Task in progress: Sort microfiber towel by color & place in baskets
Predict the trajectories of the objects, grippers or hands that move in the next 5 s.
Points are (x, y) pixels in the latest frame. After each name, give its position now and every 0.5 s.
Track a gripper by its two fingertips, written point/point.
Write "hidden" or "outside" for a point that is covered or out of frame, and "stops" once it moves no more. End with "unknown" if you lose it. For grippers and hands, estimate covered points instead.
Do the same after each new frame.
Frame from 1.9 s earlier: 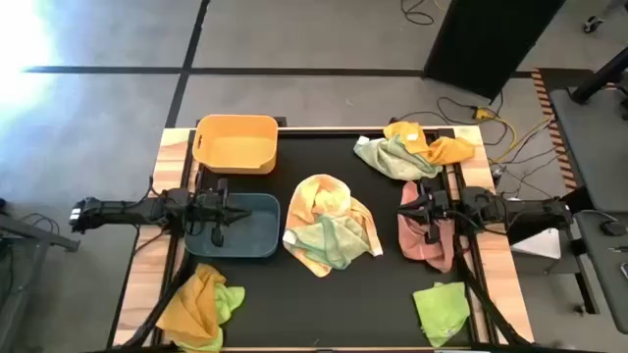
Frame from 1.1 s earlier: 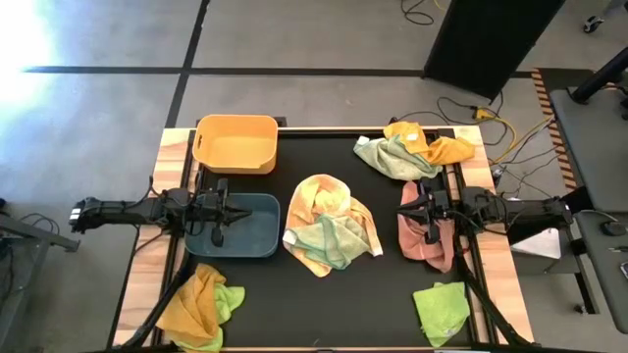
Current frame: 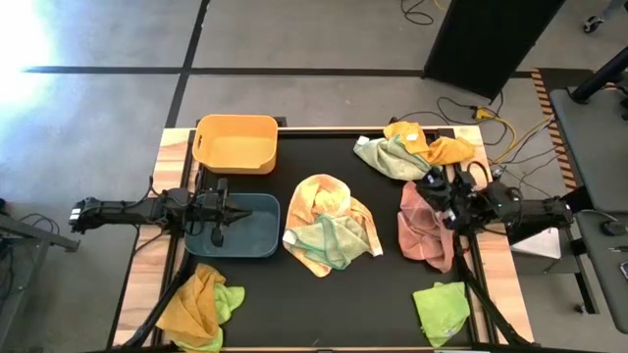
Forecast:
pale green towel: (329, 240) (329, 240) (329, 240) (327, 239) (324, 231) (319, 211) (319, 215) (321, 226) (323, 235) (326, 238) (332, 240)
left gripper: (252, 214)/(252, 211) (252, 214)/(252, 211) (252, 214)/(252, 211) (246, 204)/(246, 201) (245, 211)/(245, 208) (258, 207)/(258, 204) (274, 210)/(275, 203) (290, 214)/(293, 203) (304, 221)/(309, 205) (320, 231)/(324, 210) (340, 233)/(341, 218)
right gripper: (413, 183)/(415, 180) (381, 238)/(382, 230) (342, 255)/(347, 237) (342, 248)/(345, 237) (338, 234)/(339, 229) (331, 204)/(332, 200) (327, 203)/(328, 199) (323, 210)/(324, 206) (325, 219)/(326, 215) (342, 232)/(344, 222) (357, 238)/(358, 221)

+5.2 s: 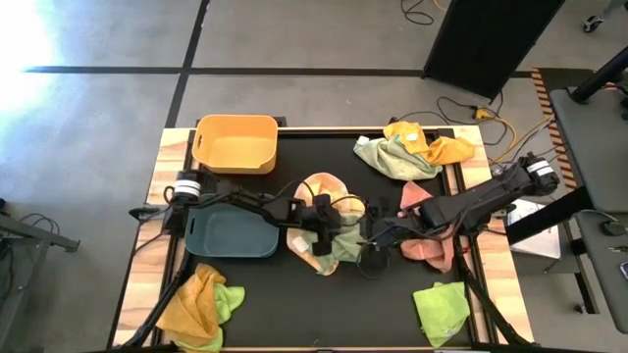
pale green towel: (334, 240) (334, 226) (268, 222) (266, 223) (264, 225) (255, 225) (241, 226) stops
peach checked towel: (329, 222) (329, 224) (328, 228) (329, 222) (329, 216) (341, 214) (351, 214) stops
left gripper: (345, 233)/(347, 222) (334, 226)/(335, 222) (259, 215)/(260, 211) (255, 215)/(256, 211) (250, 215)/(251, 211) (238, 216)/(239, 212) (227, 220)/(228, 216) (239, 227)/(241, 222) (243, 232)/(249, 220) (229, 279)/(241, 264) (221, 313)/(238, 299)
right gripper: (364, 239)/(365, 222) (365, 235)/(366, 218) (366, 235)/(367, 218) (357, 227)/(358, 215) (349, 219)/(350, 212) (355, 214)/(356, 209) (362, 215)/(364, 204) (349, 221)/(353, 203) (344, 236)/(348, 215) (348, 258)/(346, 236) (349, 268)/(343, 245)

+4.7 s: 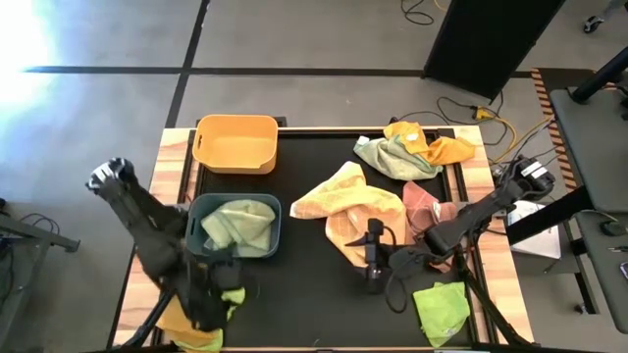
lime green towel: (214, 314) (214, 314) (214, 314) (213, 315) (212, 318) (213, 320) (221, 317) (237, 291) (241, 254) (230, 228) (232, 213)
orange towel: (192, 307) (192, 307) (192, 307) (192, 308) (191, 309) (195, 312) (210, 314) (226, 309) (228, 305) stops
left gripper: (222, 309)/(237, 295) (221, 316)/(239, 302) (220, 314)/(239, 301) (221, 313)/(237, 302) (221, 312)/(230, 306) (222, 313)/(226, 310) (227, 305)/(231, 302) (225, 271)/(226, 267) (211, 232)/(210, 228) (202, 203)/(201, 200) (207, 206)/(199, 191)

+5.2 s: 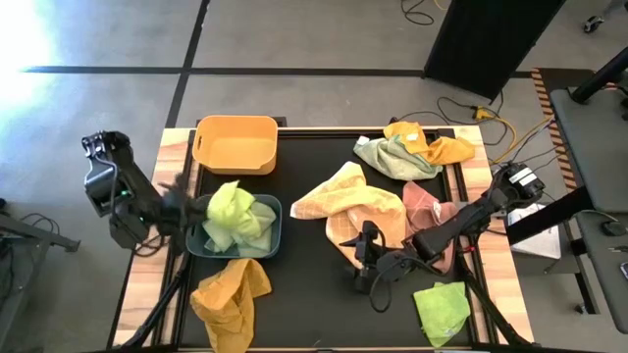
lime green towel: (232, 209) (228, 221) (228, 222) (227, 223) stops
orange towel: (230, 303) (230, 303) (230, 303) (230, 303) (230, 303) (230, 303) (230, 303) (230, 303) (234, 303) (241, 305) (239, 267)
left gripper: (209, 210)/(196, 190) (212, 227)/(210, 209) (217, 232)/(221, 218) (221, 236)/(228, 221) (223, 235)/(230, 219) (234, 238)/(241, 224) (234, 245)/(243, 233) (217, 294)/(233, 281) (217, 307)/(229, 298) (225, 305)/(231, 299) (224, 265)/(226, 261)

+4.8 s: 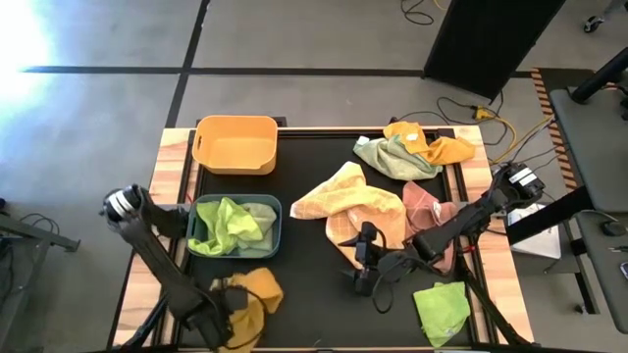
peach checked towel: (353, 213) (353, 213) (353, 213) (353, 213) (353, 213) (353, 213) (353, 213) (353, 213) (352, 214) (342, 212) (335, 219)
orange towel: (245, 307) (228, 207) (216, 128) (224, 138) (229, 144) (231, 146) (232, 149) (233, 150) stops
left gripper: (230, 303)/(234, 299) (215, 208)/(215, 204) (206, 131)/(202, 128) (215, 131)/(211, 129) (222, 134)/(216, 132) (225, 141)/(214, 137) (228, 148)/(212, 143) (234, 142)/(217, 135) (249, 179)/(243, 161) (255, 195)/(253, 175) (271, 203)/(272, 182)
right gripper: (341, 271)/(337, 245) (336, 259)/(333, 234) (332, 249)/(330, 225) (332, 249)/(330, 225) (334, 249)/(332, 224) (336, 249)/(335, 224) (339, 249)/(339, 224) (349, 240)/(354, 218) (353, 222)/(357, 209) (338, 207)/(340, 201) (329, 208)/(330, 202)

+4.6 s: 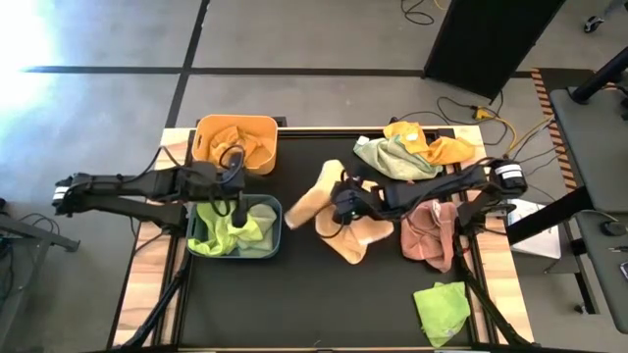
peach checked towel: (339, 212) (334, 220) (328, 229) (323, 236) (321, 238) (320, 239) (319, 241) (321, 224) (298, 189) (255, 150) (232, 128)
left gripper: (255, 196)/(254, 176) (274, 205)/(276, 184) (294, 214)/(298, 191) (310, 221)/(317, 198) (316, 224)/(323, 204) (322, 227)/(329, 210) (324, 227)/(328, 218) (323, 207)/(325, 202) (298, 169)/(298, 164) (256, 129)/(253, 125) (233, 100)/(230, 96)
right gripper: (334, 204)/(336, 199) (327, 209)/(329, 203) (321, 213)/(322, 207) (318, 218)/(319, 210) (331, 226)/(332, 212) (343, 234)/(344, 214) (352, 242)/(353, 218) (358, 246)/(361, 221) stops

